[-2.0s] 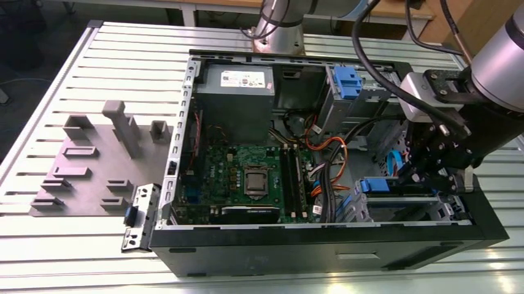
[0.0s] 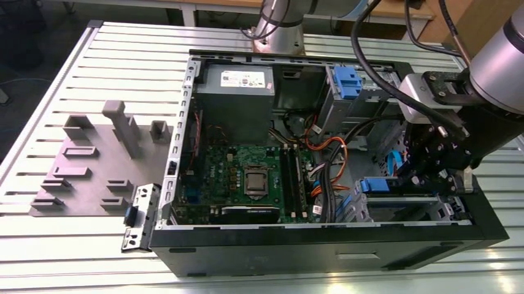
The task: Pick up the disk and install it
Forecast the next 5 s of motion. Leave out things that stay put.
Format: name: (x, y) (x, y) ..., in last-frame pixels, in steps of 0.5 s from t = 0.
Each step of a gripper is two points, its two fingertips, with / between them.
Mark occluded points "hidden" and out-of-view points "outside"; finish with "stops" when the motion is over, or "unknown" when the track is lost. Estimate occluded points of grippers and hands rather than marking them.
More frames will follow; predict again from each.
black robot gripper: (400, 185)/(397, 175) (405, 181)/(402, 170) (410, 177)/(407, 167) (412, 176)/(409, 165) (415, 176)/(412, 165) (416, 175)/(413, 164) (417, 174)/(414, 164) (418, 174)/(415, 163) (417, 172)/(414, 162) (415, 169)/(412, 158) (414, 166)/(411, 156)

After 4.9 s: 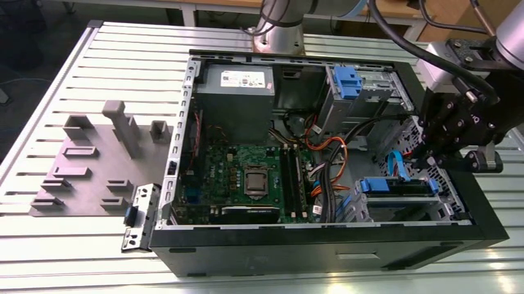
black robot gripper: (414, 167)/(411, 156) (413, 166)/(409, 154) (413, 165)/(409, 153) (414, 166)/(409, 152) (416, 167)/(410, 150) (417, 168)/(410, 149) (419, 169)/(412, 148) (423, 169)/(415, 148) stops

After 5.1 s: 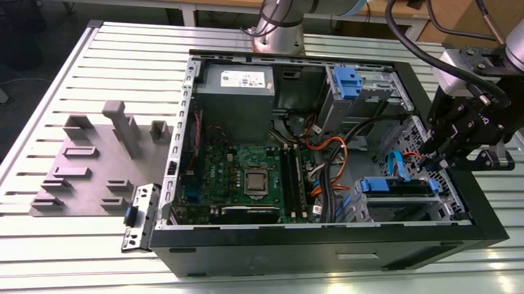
black robot gripper: (427, 170)/(419, 149) (426, 169)/(420, 151) (425, 168)/(420, 153) (424, 166)/(420, 156) (423, 165)/(421, 158) (423, 165)/(421, 158) (423, 164)/(421, 158) (423, 164)/(422, 158) (421, 164)/(419, 158) stops

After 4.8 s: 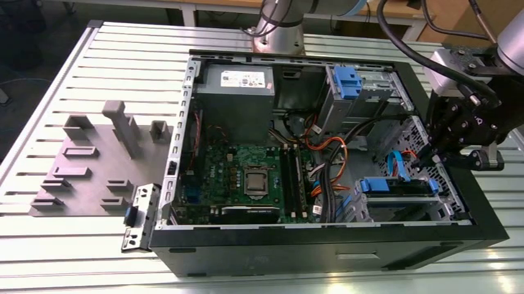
power cable with black connector: (410, 159) (411, 162) (412, 164) (413, 167) (413, 169) stops
black robot gripper: (418, 165)/(416, 158) (419, 169)/(417, 162) (420, 172)/(418, 166) (421, 176)/(420, 169) (422, 179)/(421, 173) (422, 181)/(420, 174) stops

